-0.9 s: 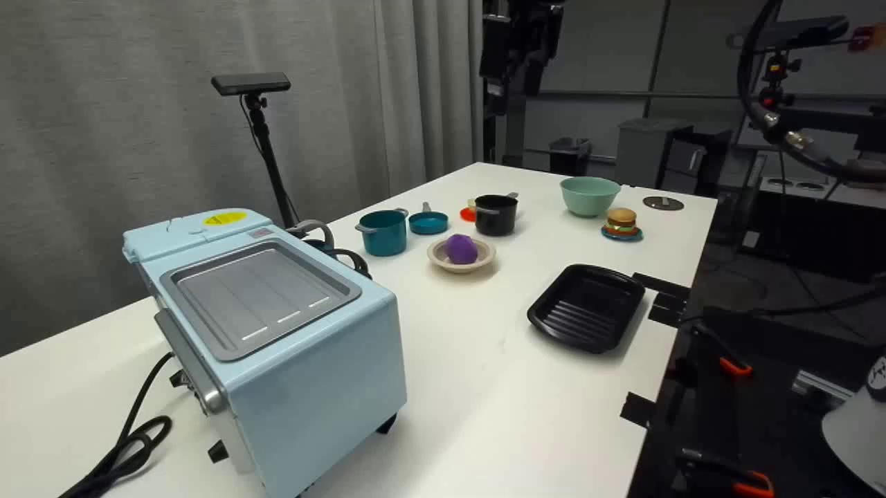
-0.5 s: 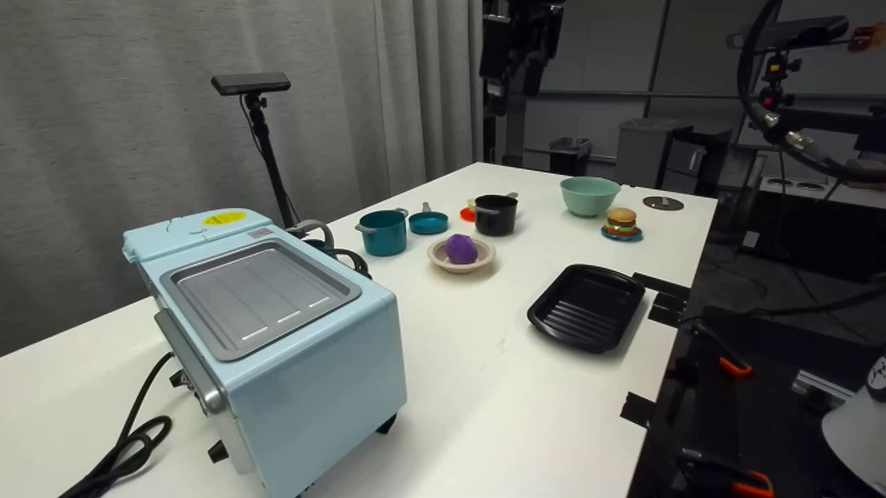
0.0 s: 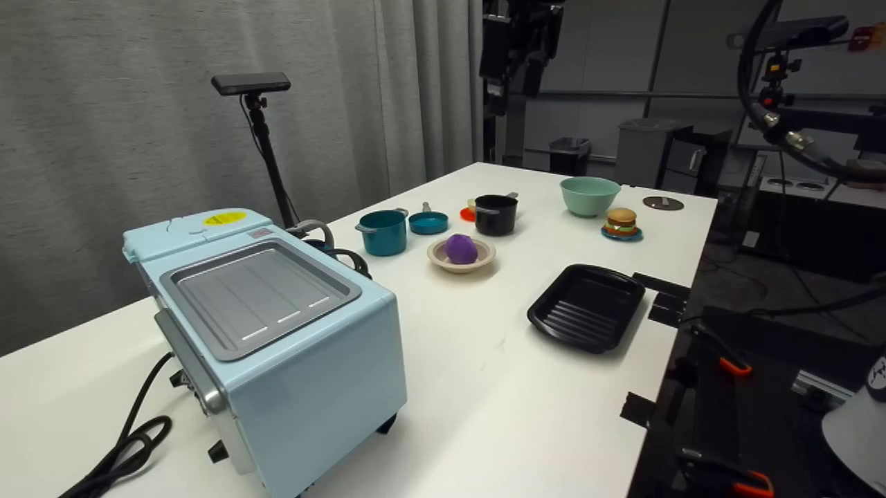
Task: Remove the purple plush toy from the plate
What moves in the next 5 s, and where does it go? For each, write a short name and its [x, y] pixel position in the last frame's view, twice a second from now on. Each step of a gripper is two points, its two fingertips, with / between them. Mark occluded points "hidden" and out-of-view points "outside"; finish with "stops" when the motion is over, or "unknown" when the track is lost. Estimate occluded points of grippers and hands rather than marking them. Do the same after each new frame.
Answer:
purple plush toy: [461, 249] [461, 249] [461, 249] [461, 249] [461, 249] [461, 249] [461, 249] [457, 248] [451, 246] [434, 197] [432, 211]
black robot gripper: [497, 113]/[530, 95] [497, 113]/[530, 95] [485, 132]/[518, 113] [472, 151]/[505, 132] [449, 190]/[481, 171] [448, 231]/[479, 212] [448, 243]/[474, 224] [444, 250]/[468, 234] [438, 258]/[462, 245] [418, 214]/[451, 196] [415, 231]/[450, 209]

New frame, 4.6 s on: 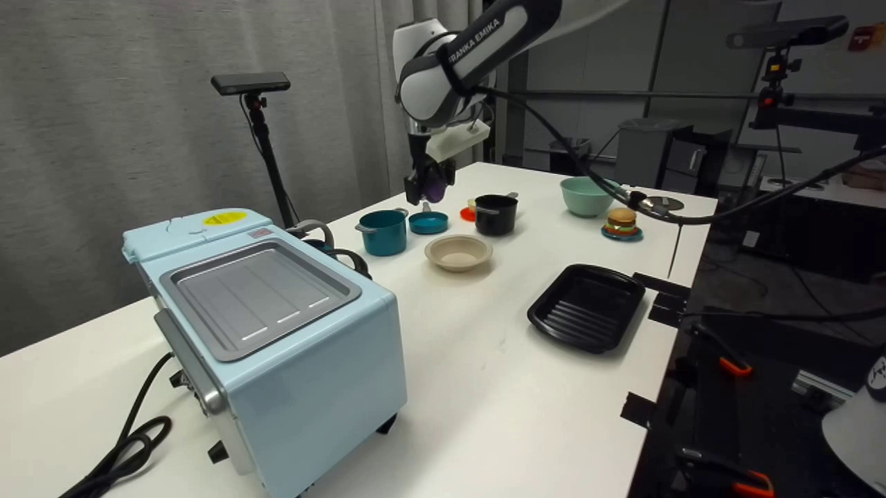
purple plush toy: [431, 185] [433, 218] [435, 250] [439, 282] [461, 297] [474, 311] stops
black robot gripper: [414, 203]/[448, 184] [416, 238]/[450, 216] [418, 272]/[451, 247] [422, 305]/[454, 277] [458, 321]/[475, 289] [468, 320]/[483, 289] [450, 295]/[474, 268] [442, 275]/[468, 251] stops

